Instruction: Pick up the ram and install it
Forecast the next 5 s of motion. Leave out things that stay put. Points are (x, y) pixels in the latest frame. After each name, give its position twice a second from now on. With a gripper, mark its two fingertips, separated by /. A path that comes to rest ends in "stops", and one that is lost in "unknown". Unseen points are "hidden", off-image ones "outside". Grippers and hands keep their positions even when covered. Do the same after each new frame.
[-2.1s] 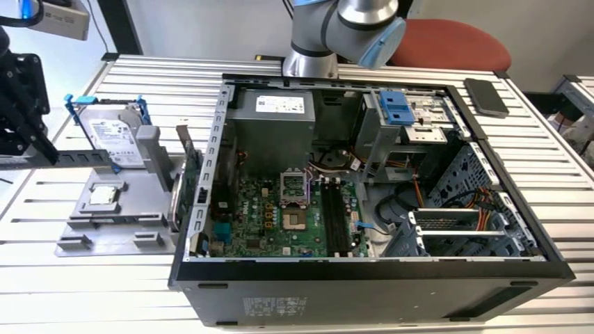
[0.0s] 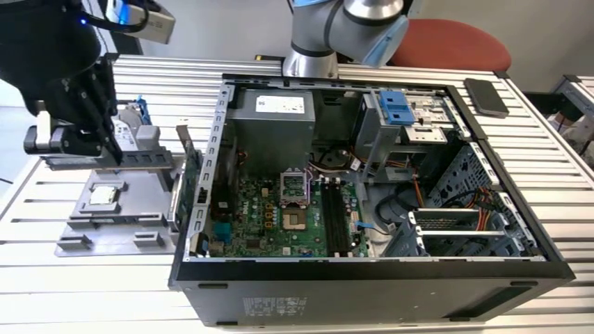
RAM stick: (109, 161) (124, 161) (138, 161) (148, 161) (159, 161) (170, 161) (181, 161) (191, 161) (199, 161) (207, 161) (215, 161)
gripper: (113, 162)/(113, 162) (129, 162)/(129, 162) (143, 162)/(143, 162) (156, 162)/(156, 162) (166, 162)/(166, 162) (176, 162)/(176, 162) (186, 162)/(186, 162) (196, 162)/(196, 162) (204, 162)/(204, 162) (212, 162)/(212, 162) (219, 162)/(219, 162)

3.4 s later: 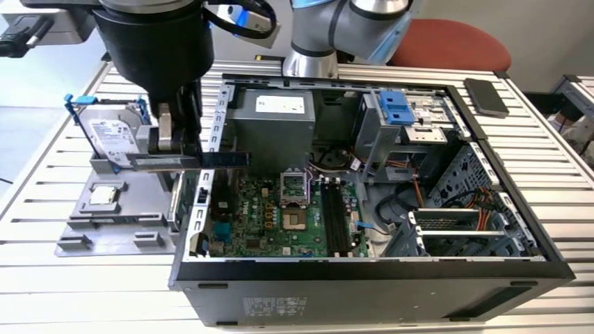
RAM stick: (189, 161) (197, 161) (206, 161) (214, 161) (220, 161) (227, 161) (233, 161) (239, 161) (244, 161) (250, 161) (255, 161)
gripper: (195, 162)/(195, 162) (203, 162)/(203, 162) (210, 162)/(210, 162) (218, 162)/(218, 162) (224, 162)/(224, 162) (231, 162)/(231, 162) (236, 162)/(236, 162) (242, 162)/(242, 162) (247, 162)/(247, 162) (253, 163)/(253, 163) (258, 163)/(258, 163)

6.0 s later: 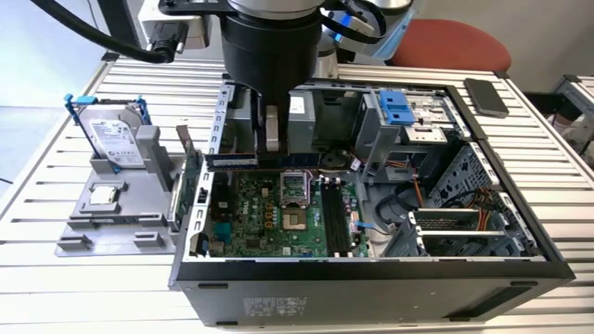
RAM stick: (265, 161) (268, 161) (273, 161) (276, 161) (281, 161) (287, 161) (293, 161) (301, 161) (310, 161) (319, 161) (325, 161)
gripper: (268, 163)/(268, 163) (272, 163)/(272, 163) (276, 163)/(276, 163) (280, 163)/(280, 163) (284, 163)/(284, 163) (288, 163)/(288, 163) (295, 163)/(295, 163) (305, 163)/(305, 163) (317, 163)/(317, 163) (326, 163)/(326, 163) (327, 162)/(327, 162)

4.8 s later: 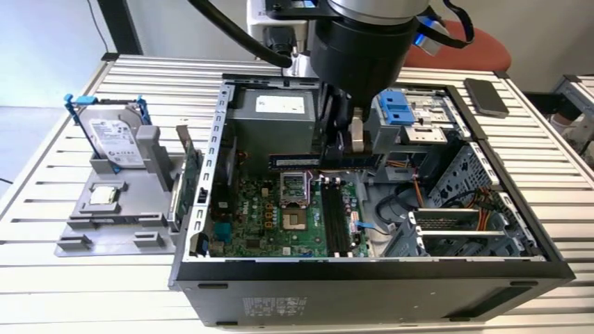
RAM stick: (325, 161) (325, 160) (326, 156) (328, 149) (334, 146) (340, 144) (344, 142) stops
gripper: (327, 162)/(327, 162) (328, 162)/(328, 162) (327, 155)/(327, 155) (329, 149)/(329, 149) (335, 146)/(335, 146) (342, 144)/(342, 144) (347, 142)/(347, 142) stops

